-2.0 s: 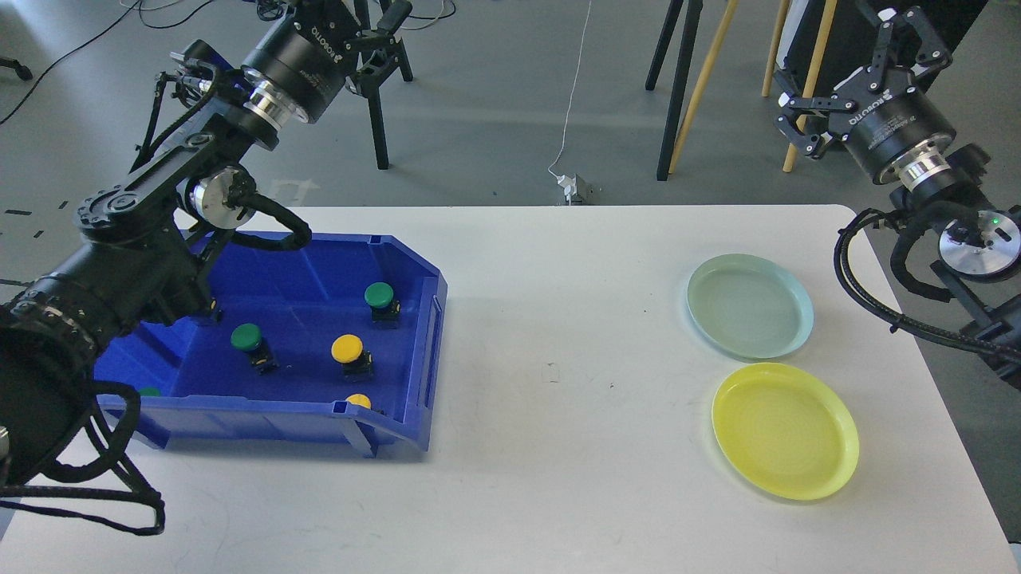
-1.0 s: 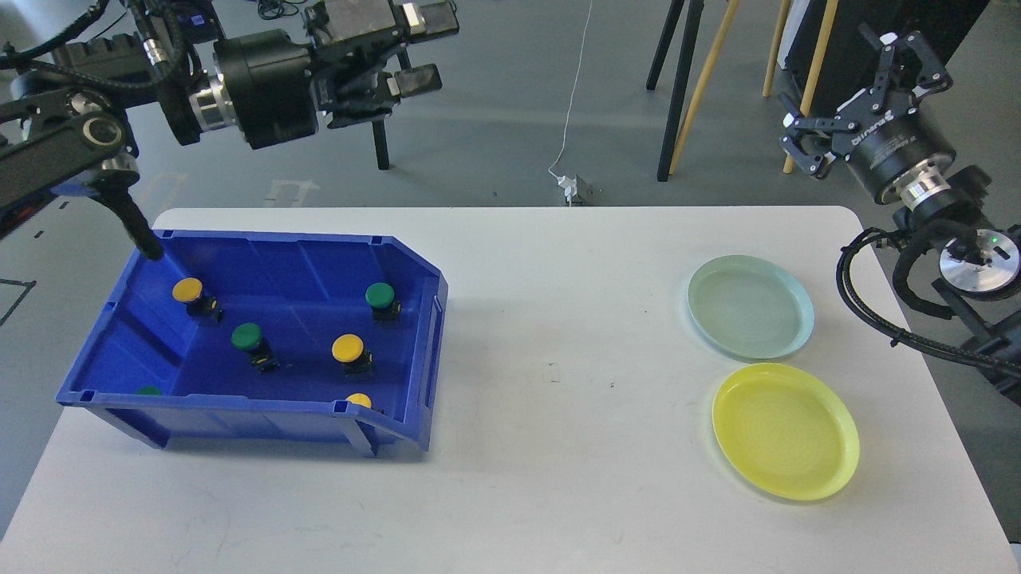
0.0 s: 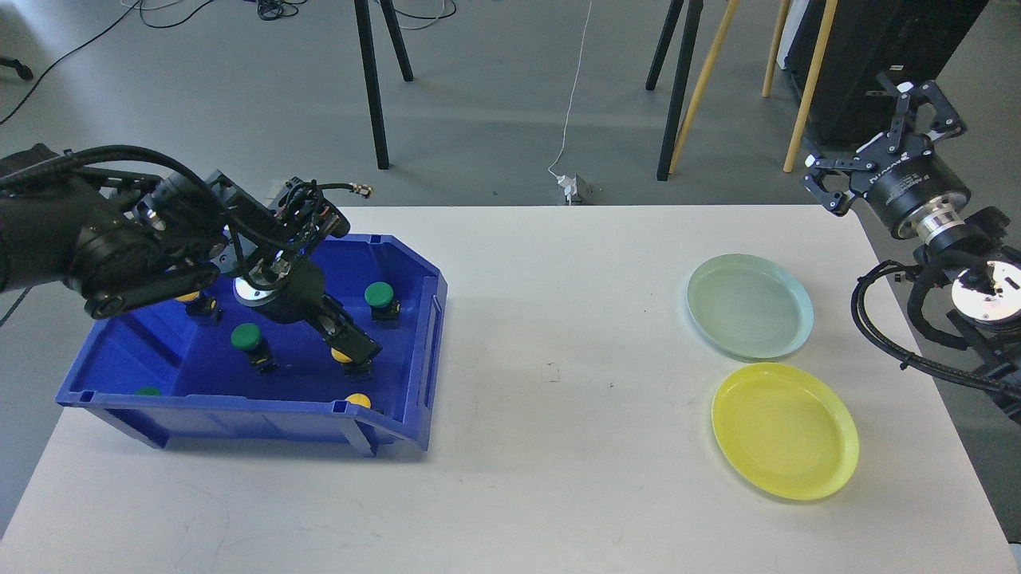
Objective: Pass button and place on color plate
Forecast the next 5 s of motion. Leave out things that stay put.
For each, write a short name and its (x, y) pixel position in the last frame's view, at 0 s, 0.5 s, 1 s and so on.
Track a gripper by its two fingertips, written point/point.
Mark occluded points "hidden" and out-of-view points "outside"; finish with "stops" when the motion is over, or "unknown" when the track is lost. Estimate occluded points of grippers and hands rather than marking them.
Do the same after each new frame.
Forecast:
yellow push button: (353, 356) (353, 356) (353, 356) (354, 356) (366, 307) (397, 231) (677, 163) (717, 185) stops
robot's left gripper: (354, 361)/(314, 324) (350, 372)/(310, 338) (348, 377)/(315, 349) (345, 370)/(332, 359) (340, 362)/(336, 359) (383, 221)/(379, 218) (633, 154)/(629, 159) (677, 185)/(673, 189) stops
robot's right gripper: (852, 74)/(785, 130) (850, 76)/(783, 133) (847, 83)/(781, 139) (838, 91)/(774, 146) (841, 89)/(776, 145) (855, 86)/(789, 141) (905, 77)/(845, 145) (779, 127)/(747, 203) (746, 131)/(706, 211) (728, 142)/(690, 222) (685, 166)/(677, 183)

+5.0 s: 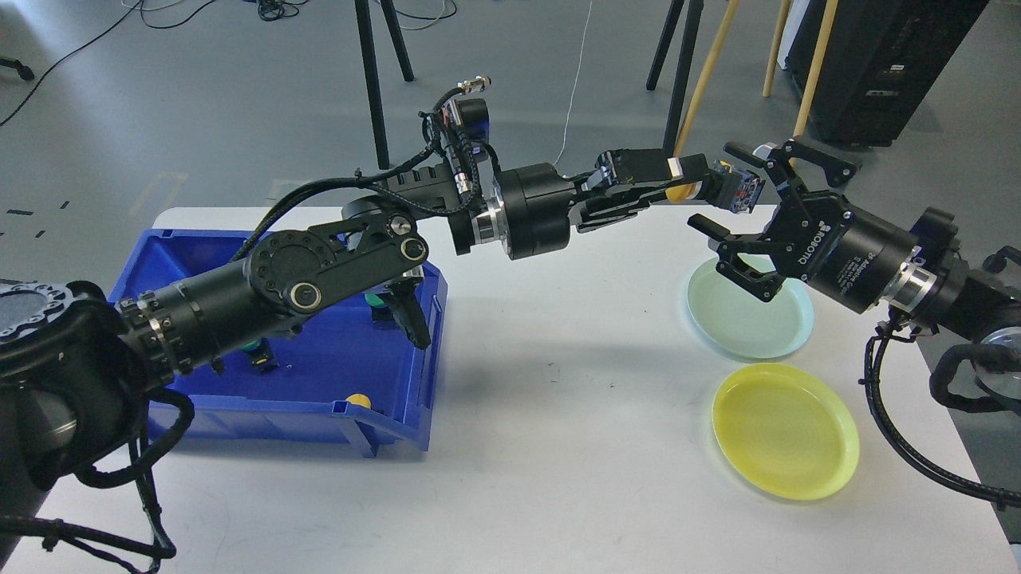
yellow push button: (718, 185) (715, 196) (715, 199) (710, 198) (707, 185) (707, 180) (702, 169) (704, 171) (713, 187) (753, 267) (769, 357)
robot's left gripper: (676, 184)/(672, 188) (677, 177)/(670, 184) (673, 184)/(672, 185) (671, 181)/(670, 183) (667, 171)/(665, 172) (666, 170)/(665, 172) (662, 159)/(661, 160) (668, 154)/(658, 168) (648, 110)/(629, 162) (486, 39)/(481, 97) (363, 218)/(323, 216)
robot's right gripper: (684, 167)/(677, 183) (669, 176)/(669, 176) (707, 142)/(673, 215) (720, 158)/(685, 235) (719, 153)/(679, 226) (708, 157)/(689, 186) (714, 151)/(689, 191) (699, 171)/(698, 171) (709, 189)/(709, 189) (828, 298)/(828, 298) (819, 403)/(816, 426)

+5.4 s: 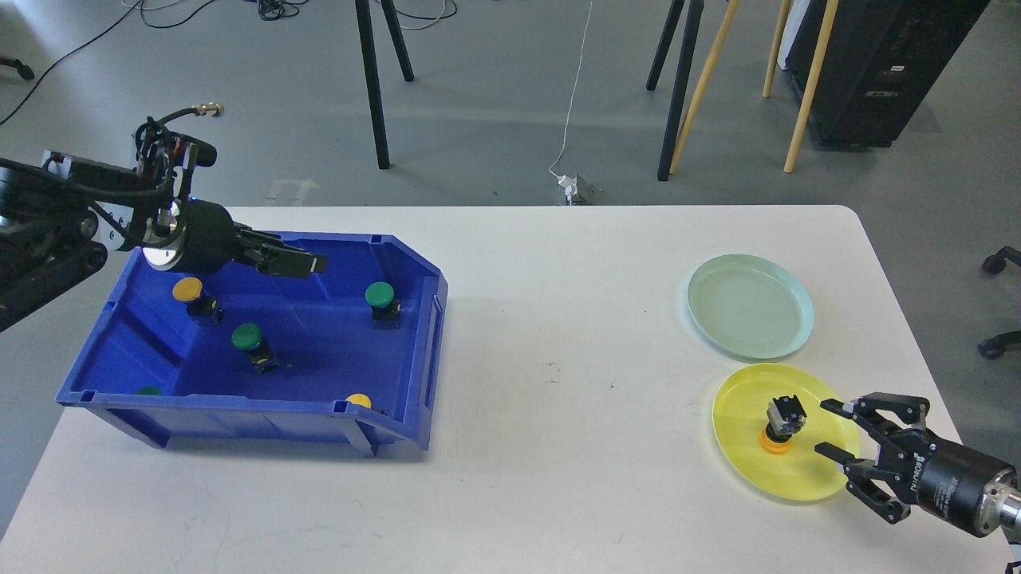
yellow push button: (782, 424) (763, 409) stops
green push button: (254, 348) (254, 348) (254, 348) (283, 323) (374, 246) (465, 170) (601, 142) (694, 164) (701, 168) (702, 173) (708, 188)
robot's left gripper: (303, 273)/(255, 257) (296, 270)/(249, 245) (257, 347)/(213, 313) (253, 368)/(216, 338) (238, 353)/(237, 352) (341, 197)/(340, 197) (643, 156)/(642, 157) (655, 165)/(653, 166) (660, 169)/(658, 170) (658, 168)/(656, 169) (662, 140)/(628, 163)
robot's right gripper: (817, 385)/(808, 451) (854, 317)/(824, 382) (858, 311)/(825, 376) (854, 313)/(822, 379) (855, 318)/(823, 383) (885, 284)/(848, 350) (889, 171)/(841, 246) (744, 138)/(712, 218) (683, 129)/(657, 198) (655, 160)/(655, 161) (661, 175)/(661, 175)

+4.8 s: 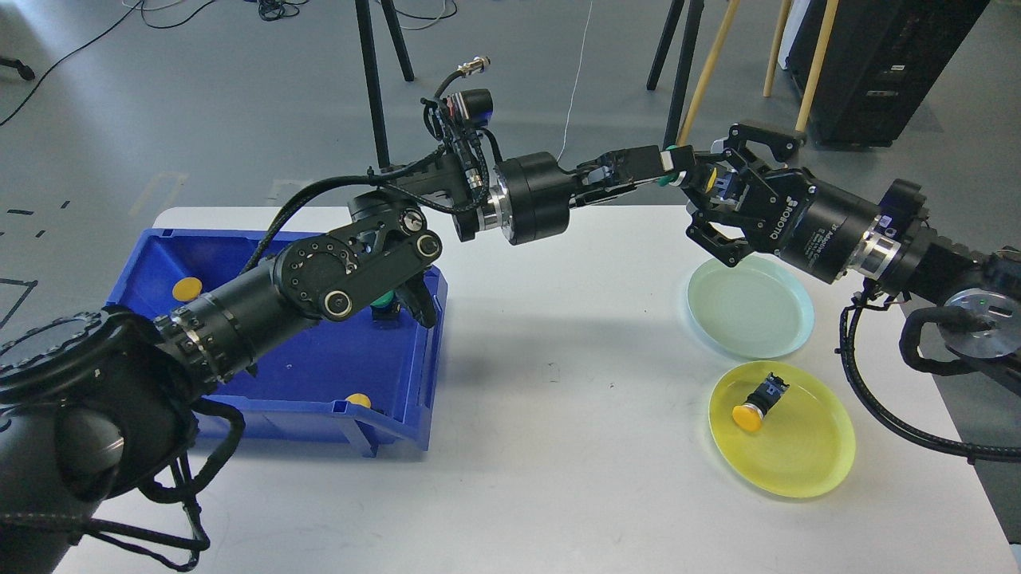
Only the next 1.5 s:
green push button: (702, 177) (745, 196) (787, 231) (766, 295)
robot's left gripper: (666, 152)/(634, 171) (664, 145)/(630, 167) (585, 73)/(567, 120) (428, 37)/(441, 103)
robot's right gripper: (655, 166)/(655, 166) (676, 179)/(676, 179) (766, 231)/(766, 231) (741, 262)/(770, 299)

